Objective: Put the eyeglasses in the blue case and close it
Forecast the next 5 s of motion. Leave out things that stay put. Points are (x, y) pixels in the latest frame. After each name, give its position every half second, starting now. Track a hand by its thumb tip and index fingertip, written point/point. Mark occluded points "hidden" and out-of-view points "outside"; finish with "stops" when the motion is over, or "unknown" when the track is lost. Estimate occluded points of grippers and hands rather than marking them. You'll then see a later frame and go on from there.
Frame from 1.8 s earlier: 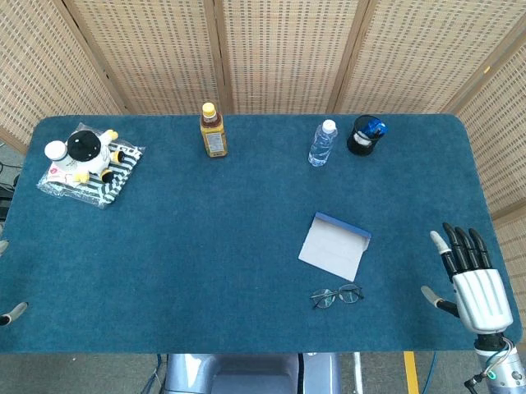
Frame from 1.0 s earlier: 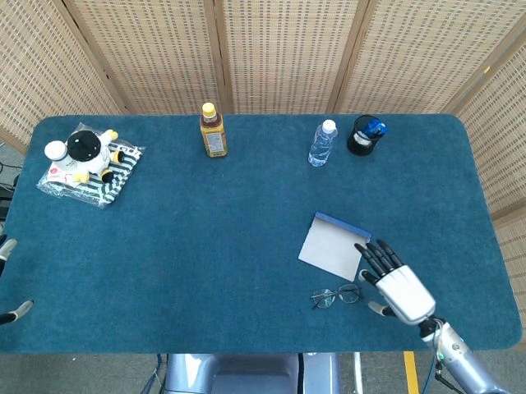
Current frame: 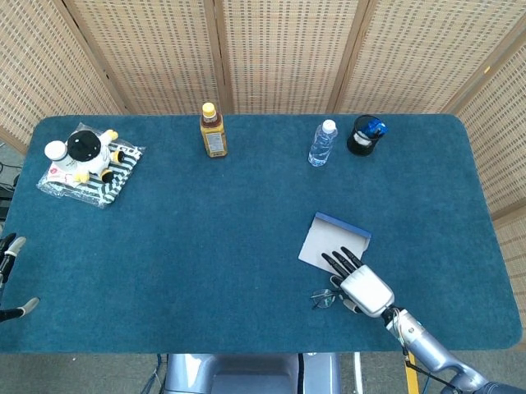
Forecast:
eyeglasses: (337, 296) (335, 296) (333, 292) (329, 273) (331, 251) (334, 240) (335, 240) (334, 239) (333, 238) (334, 232) (338, 230)
left robot hand: (39, 299)/(25, 238) (38, 299)/(24, 238) (37, 299)/(23, 238) (36, 299)/(21, 238) (34, 298)/(18, 237) (32, 297)/(17, 236) (33, 298)/(17, 237) (32, 298)/(16, 237) (31, 296)/(14, 235) stops
right robot hand: (344, 302)/(334, 286) (339, 300)/(331, 289) (333, 294)/(328, 286) (327, 277)/(328, 266) (330, 256)/(331, 243) (332, 244)/(334, 229) (335, 249)/(334, 226) (334, 253)/(327, 213) (326, 247)/(317, 195) (325, 233)/(321, 182) (330, 233)/(325, 182)

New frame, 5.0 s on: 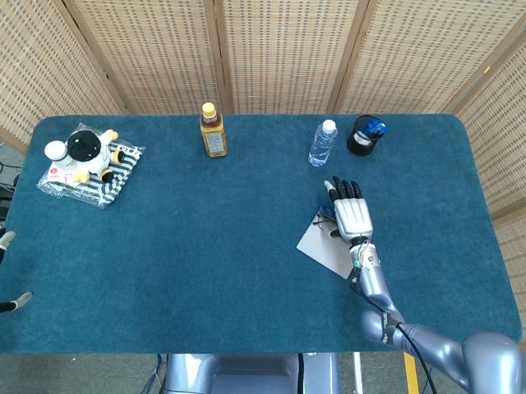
eyeglasses: (338, 230) (338, 231) (338, 231) (338, 231) (338, 230) (341, 226) (345, 220) (345, 220) (342, 225) (343, 245) (349, 265)
blue glasses case: (334, 241) (334, 241) (334, 241) (334, 241) (335, 240) (339, 235) (344, 227) (346, 225) (345, 228) (345, 246) (350, 265)
right robot hand: (330, 233)/(325, 182) (321, 251)/(318, 221) (315, 260)/(313, 236) (313, 265)/(312, 244) (315, 263)/(314, 244) (320, 258)/(319, 242) (329, 249)/(328, 235) (333, 244)/(333, 231) (334, 246)/(334, 235) (342, 264)/(340, 252) (353, 282)/(348, 271)

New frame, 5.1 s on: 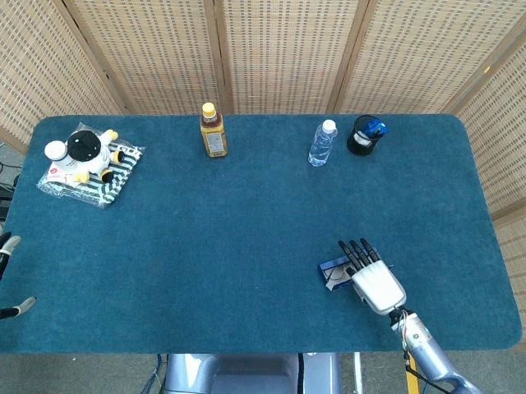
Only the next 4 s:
right robot hand: (355, 285)/(349, 273) (350, 279)/(344, 268) (348, 279)/(336, 256) (347, 277)/(327, 240) (350, 284)/(324, 240) (356, 288)/(325, 247) (351, 283)/(331, 253) (356, 284)/(335, 247) (371, 285)/(353, 232)

